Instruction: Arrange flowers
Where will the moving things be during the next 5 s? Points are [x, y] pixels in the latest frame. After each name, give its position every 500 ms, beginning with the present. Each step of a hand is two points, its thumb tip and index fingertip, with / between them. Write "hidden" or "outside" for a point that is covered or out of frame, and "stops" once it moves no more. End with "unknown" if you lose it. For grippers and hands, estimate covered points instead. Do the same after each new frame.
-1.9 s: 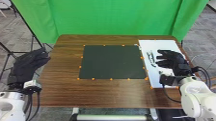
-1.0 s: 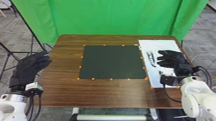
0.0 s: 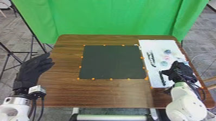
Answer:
left hand: [42, 60]/[50, 54] [42, 60]/[50, 54] [42, 60]/[50, 54] [41, 60]/[49, 53] [40, 60]/[48, 54] [40, 61]/[48, 54] [39, 61]/[47, 55] [38, 60]/[46, 53] [37, 58]/[45, 52] [39, 56]/[47, 50] [44, 51]/[53, 45]
right hand: [161, 72]/[170, 70] [161, 79]/[168, 76] [160, 80]/[166, 76] [160, 80]/[164, 76] [159, 79]/[163, 75] [159, 77]/[163, 73] [159, 75]/[162, 71] [136, 71]/[139, 67] [114, 68]/[116, 64] [95, 67]/[96, 63] [95, 71]/[96, 67]

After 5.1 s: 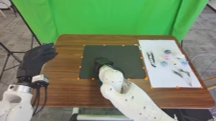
left hand: [45, 50]/[53, 44] [45, 49]/[54, 43] [45, 49]/[54, 43] [39, 58]/[47, 52] [39, 63]/[47, 57] [42, 65]/[50, 59] [44, 67]/[52, 61] stops
right hand: [95, 72]/[96, 68] [94, 73]/[95, 68] [93, 74]/[95, 69] [92, 60]/[95, 53] [121, 63]/[126, 57] [158, 71]/[166, 67] [181, 76]/[190, 74] [182, 79]/[189, 76] [181, 79]/[188, 76] stops

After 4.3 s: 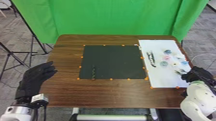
branched light green sprig: [184, 75] [184, 75] [184, 75] [183, 75] [181, 73] [173, 68] [150, 69] [127, 69] [108, 70] [105, 70] [104, 70]
left hand: [44, 68]/[53, 62] [45, 68]/[53, 62] [45, 68]/[53, 62] [45, 68]/[54, 62] [45, 68]/[53, 62] [44, 68]/[53, 61] [45, 66]/[54, 59] [46, 64]/[54, 57] [46, 62]/[55, 56] [47, 62]/[56, 56] [48, 62]/[57, 56]
right hand: [182, 78]/[187, 75] [182, 78]/[187, 75] [182, 79]/[186, 76] [182, 79]/[186, 76] [182, 77]/[185, 74] [177, 71]/[180, 68] [154, 71]/[156, 67] [131, 71]/[133, 67] [112, 71]/[113, 67] [110, 72]/[112, 68] [108, 73]/[110, 68]

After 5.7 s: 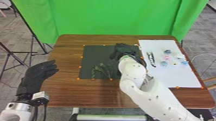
forked dark green sprig: [151, 59] hidden hidden [151, 59] [151, 59] [152, 59] [152, 59] [152, 58] [149, 49] [137, 48] [129, 66]
right hand: [110, 57]/[116, 53] [134, 51]/[140, 49] [142, 56]/[149, 54] [147, 60]/[153, 57] [147, 62]/[152, 59] [149, 62]/[152, 59] [150, 62]/[152, 58] [148, 61]/[151, 58] [145, 54]/[147, 50] [136, 56]/[138, 51] [129, 69]/[131, 65]

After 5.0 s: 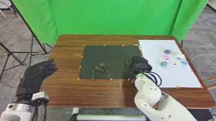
forked dark green sprig: [129, 66] [126, 69] [125, 70] [123, 70] stops
right hand: [129, 69]/[131, 65] [127, 74]/[129, 69] [127, 76]/[129, 70] [125, 74]/[128, 69] [124, 74]/[128, 68] [122, 71]/[128, 66] [122, 64]/[132, 59] [135, 63]/[144, 59] [147, 62]/[155, 59] [157, 62]/[163, 59] [155, 64]/[162, 61]

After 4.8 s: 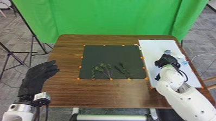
pale blue flower: hidden hidden hidden hidden hidden hidden [87, 66] [87, 67] [88, 68] [86, 72] [85, 73]
left hand: [47, 67]/[56, 61] [47, 66]/[55, 59] [47, 66]/[56, 59] [46, 66]/[55, 60] [43, 67]/[51, 61] [44, 65]/[52, 58] [46, 61]/[55, 55] [47, 59]/[56, 52] [48, 56]/[57, 50] [49, 56]/[59, 49] [44, 56]/[53, 49]
right hand: [155, 64]/[162, 61] [155, 64]/[163, 62] [157, 65]/[162, 62] [157, 61]/[160, 58] [132, 51]/[135, 47] [109, 55]/[112, 52] [88, 62]/[91, 60] [85, 65]/[88, 63] [86, 66]/[89, 64] [85, 64]/[91, 60] [84, 63]/[90, 59]

